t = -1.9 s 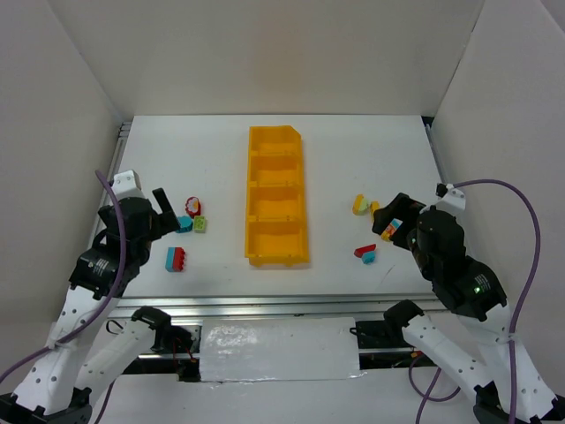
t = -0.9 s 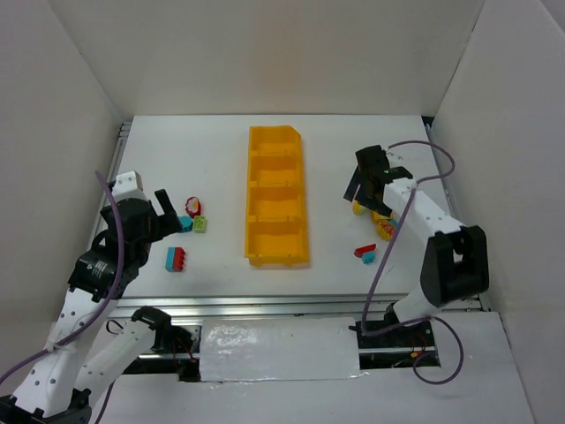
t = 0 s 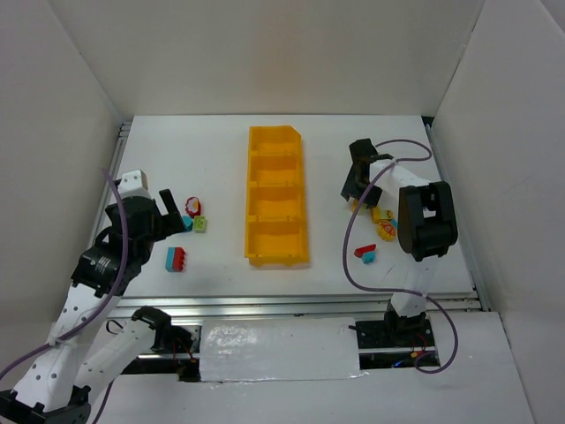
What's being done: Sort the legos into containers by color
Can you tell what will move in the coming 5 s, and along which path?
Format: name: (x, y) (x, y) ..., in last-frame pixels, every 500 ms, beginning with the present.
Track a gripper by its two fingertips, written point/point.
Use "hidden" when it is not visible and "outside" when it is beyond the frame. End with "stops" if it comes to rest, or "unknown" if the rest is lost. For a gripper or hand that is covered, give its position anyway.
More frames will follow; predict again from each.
yellow rounded brick: (356, 203) (352, 202) (341, 204) (280, 200) (267, 213) (264, 215) (264, 217) (268, 227) (266, 232) (264, 235) (260, 235)
light green curved brick: (362, 205) (358, 204) (347, 204) hidden (273, 212) hidden (272, 215) (277, 231) (275, 237) (279, 235) (284, 230)
robot's left gripper: (145, 220)/(178, 211) (146, 220)/(179, 211) (158, 219)/(190, 212) (207, 199)/(230, 190) (247, 209)/(264, 204) (261, 211)/(269, 209) (260, 210)/(268, 211) (268, 220)/(273, 226) (270, 228)/(271, 236) (270, 229)/(270, 237) (263, 227)/(266, 234)
robot's right gripper: (350, 200)/(368, 207) (352, 198)/(364, 202) (341, 200)/(354, 203) (281, 205)/(295, 198) (266, 218)/(279, 207) (260, 218)/(273, 207) (256, 229)/(275, 213) (285, 228)/(295, 210) (276, 247)/(278, 231) (274, 242)/(274, 234) (285, 233)/(287, 226)

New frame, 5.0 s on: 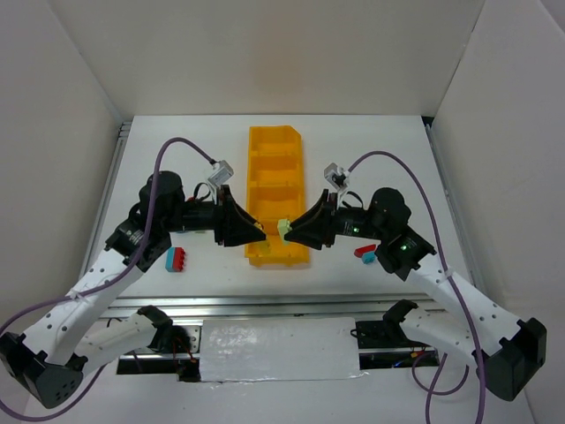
yellow rounded brick: (261, 236) (234, 211) (229, 196) (247, 189) (259, 196) (257, 208) stops
light green curved brick: (284, 231) (282, 228) (278, 232) (276, 241) stops
long yellow brick: hidden (375, 212) (375, 212) hidden hidden hidden (375, 212) (375, 212) (374, 209) (342, 197) (289, 194)
pale green brick: hidden (382, 215) (382, 215) hidden hidden hidden (382, 215) (382, 215) (381, 213) (349, 201) hidden
small yellow brick: hidden (389, 215) (389, 215) (389, 215) hidden hidden (389, 215) (389, 215) (386, 213) (354, 201) hidden
robot's left gripper: (263, 227)/(266, 234) (225, 195)/(235, 196) (218, 187)/(229, 185) (237, 179)/(247, 177) (256, 188)/(267, 186) (254, 190)/(279, 185) (230, 191)/(256, 190) (224, 210)/(251, 211) (224, 211)/(251, 213) (225, 212)/(252, 211) (243, 198)/(263, 192)
robot's right gripper: (285, 233)/(287, 226) (285, 223)/(293, 222) (273, 230)/(286, 227) (280, 216)/(299, 213) (328, 205)/(353, 210) (349, 205)/(376, 216) (364, 196)/(390, 207) (371, 205)/(397, 216) (370, 210)/(390, 217) (358, 202)/(377, 208) (290, 203)/(310, 198)

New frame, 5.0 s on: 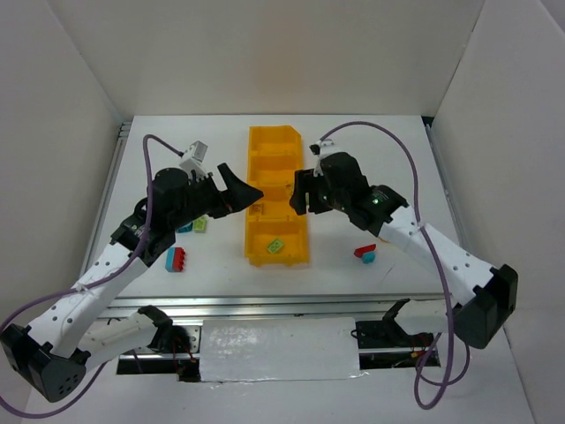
long yellow brick: (290, 193) (266, 208) (262, 207) (262, 210) (266, 217) (266, 222) (266, 223) (266, 221) (266, 221) (264, 209) (255, 174)
pale green brick: hidden hidden hidden (273, 211) (276, 222) (277, 229) (276, 231) (276, 229) (278, 228) (288, 221) (315, 202)
small yellow brick: hidden hidden hidden hidden (287, 223) (286, 225) (285, 226) (285, 225) (287, 224) (297, 218) (323, 201)
robot's left gripper: (241, 198)/(262, 192) (253, 201)/(269, 195) (259, 201)/(268, 197) (262, 200)/(269, 198) (272, 205)/(274, 210) (272, 214)/(272, 220) (272, 214)/(272, 220) (272, 212)/(272, 218) (272, 210)/(272, 216) (272, 214)/(272, 220) (258, 177)/(264, 180)
robot's right gripper: (292, 201)/(313, 197) (266, 222)/(285, 213) (258, 213)/(277, 205) (256, 220)/(281, 209) (285, 225)/(296, 210) (283, 228)/(284, 222) (283, 228)/(283, 222) (282, 237)/(281, 223) (269, 234)/(269, 228) (285, 236)/(287, 228) (308, 218)/(315, 214)

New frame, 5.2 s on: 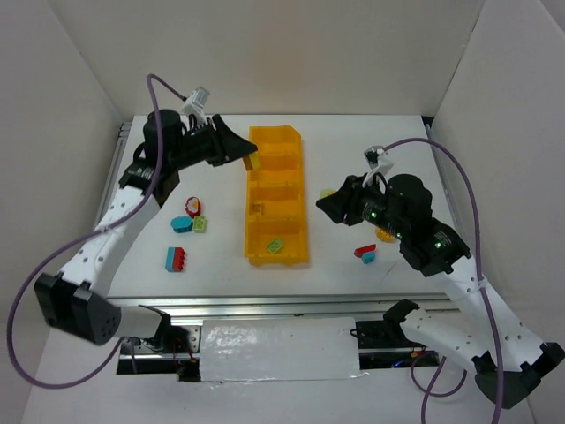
long yellow brick: (251, 159) (242, 163) (250, 156) (263, 172) (268, 182) (267, 194) (264, 200) (262, 202) (262, 202) (268, 202) (283, 206)
pale green brick: (327, 194) (333, 200) hidden hidden hidden hidden hidden (331, 176) stops
robot's left gripper: (249, 148)/(256, 146) (242, 156)/(251, 153) (249, 145)/(259, 144) (269, 168)/(279, 169) (268, 170)/(278, 173) (265, 189)/(275, 193) (265, 193)/(275, 197) (265, 193)/(275, 197) (266, 191)/(276, 195) (265, 191)/(275, 195) (260, 177)/(286, 187)
robot's right gripper: (318, 201)/(327, 199) (326, 205)/(336, 208) (335, 210)/(345, 212) (326, 184)/(336, 187) stops

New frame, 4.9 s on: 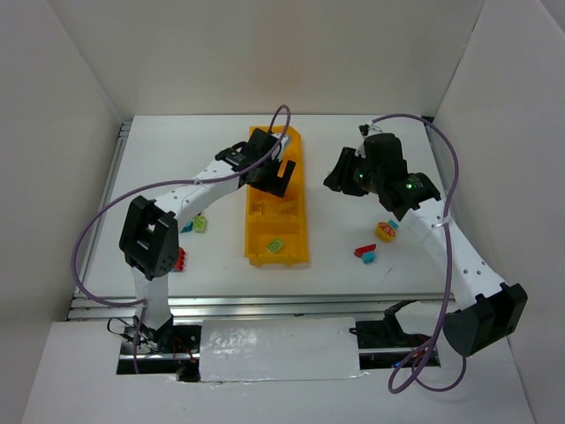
pale green brick: (332, 176) (317, 171) (315, 169) hidden hidden (292, 171) (290, 173) (289, 172) (291, 168) (293, 164) (294, 163)
robot's left gripper: (259, 182)/(284, 192) (276, 155)/(298, 162) (282, 158)/(290, 154) (271, 148)/(282, 146) (256, 169)/(272, 181) (280, 165)/(293, 193) (287, 160)/(299, 191) (293, 153)/(304, 181) (293, 154)/(304, 184) (295, 162)/(300, 176) (296, 162)/(301, 175)
robot's right gripper: (326, 181)/(336, 183) (307, 180)/(314, 181) (307, 172)/(310, 174) (311, 173)/(316, 174) (300, 175)/(306, 179) (290, 171)/(291, 179) (284, 177)/(284, 186) (284, 178)/(283, 187) (290, 171)/(289, 180) (290, 170)/(289, 178) (293, 166)/(291, 180)

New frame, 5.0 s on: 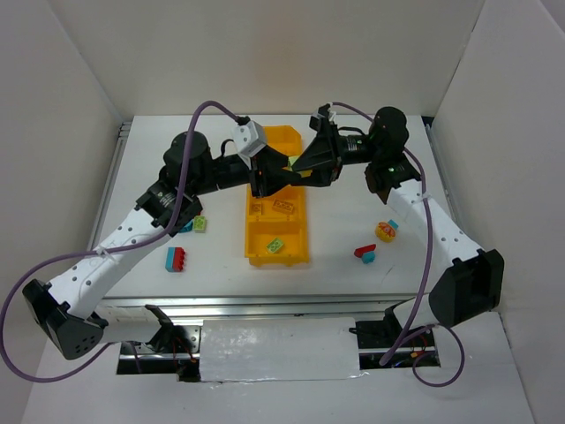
pale green brick: (294, 163) (295, 165) (286, 166) (271, 163) (265, 164) (260, 166) (265, 188) (272, 214) (278, 229) (277, 237) (276, 243)
small yellow brick: (304, 169) (304, 169) (313, 171) (305, 189) (287, 198) (270, 207) hidden hidden hidden hidden hidden
robot's left gripper: (296, 162)/(301, 175) (295, 164)/(300, 177) (285, 167)/(292, 178) (266, 160)/(275, 168) (257, 164)/(267, 170) (256, 165)/(266, 171) (261, 188)/(270, 194) (268, 214)/(276, 220) (273, 229)/(281, 235) (272, 234)/(280, 240) (268, 231)/(286, 244)
robot's right gripper: (293, 166)/(291, 180) (300, 166)/(299, 174) (314, 168)/(314, 176) (302, 192)/(309, 197) (277, 196)/(292, 203) (276, 179)/(299, 191) (323, 168)/(349, 183) (340, 178)/(367, 193) (345, 179)/(373, 194) (345, 183)/(372, 198) (345, 184)/(372, 198)

